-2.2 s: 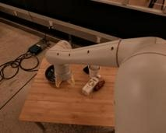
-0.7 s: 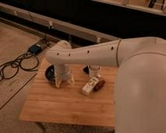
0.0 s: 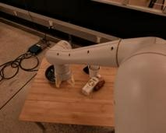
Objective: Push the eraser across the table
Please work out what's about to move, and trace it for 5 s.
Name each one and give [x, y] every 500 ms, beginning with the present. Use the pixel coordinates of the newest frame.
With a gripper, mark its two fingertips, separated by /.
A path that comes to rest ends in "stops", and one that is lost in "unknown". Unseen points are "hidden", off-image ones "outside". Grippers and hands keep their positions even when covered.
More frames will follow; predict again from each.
robot's right gripper: [58, 88]/[74, 86] [62, 85]/[77, 83] [70, 77]/[84, 74] [71, 71]/[82, 67] [75, 68]/[86, 63] [80, 67]/[90, 63] [83, 65]/[94, 62] [85, 64]/[95, 62] [85, 64]/[96, 62] [85, 63]/[96, 61] [84, 66]/[94, 65]

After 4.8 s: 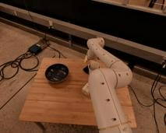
black eraser: [89, 68] [88, 69] [84, 71] [80, 73] [77, 75] [75, 77] [73, 78] [72, 79] stops
robot's right gripper: [84, 65]/[95, 63] [82, 67]/[92, 66] [78, 68]/[89, 68] [75, 69]/[86, 70] [71, 71]/[82, 72] [68, 73]/[80, 73] [67, 75]/[79, 75] [71, 73]/[82, 70] [74, 74]/[83, 68] [78, 73]/[86, 66] [79, 75]/[86, 67]

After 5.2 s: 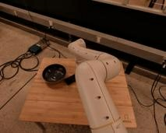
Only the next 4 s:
black eraser: [72, 79] [71, 80] [69, 83] [66, 87] [63, 91] [59, 94] [53, 99] [46, 103] [43, 105]
robot's right gripper: [79, 75]/[86, 68] [77, 76]/[84, 69] [73, 78]/[81, 70] [70, 82]/[77, 74] [68, 86]/[75, 77] [65, 90]/[73, 81] [61, 95]/[69, 86] [53, 101]/[62, 90] [49, 104]/[58, 93]

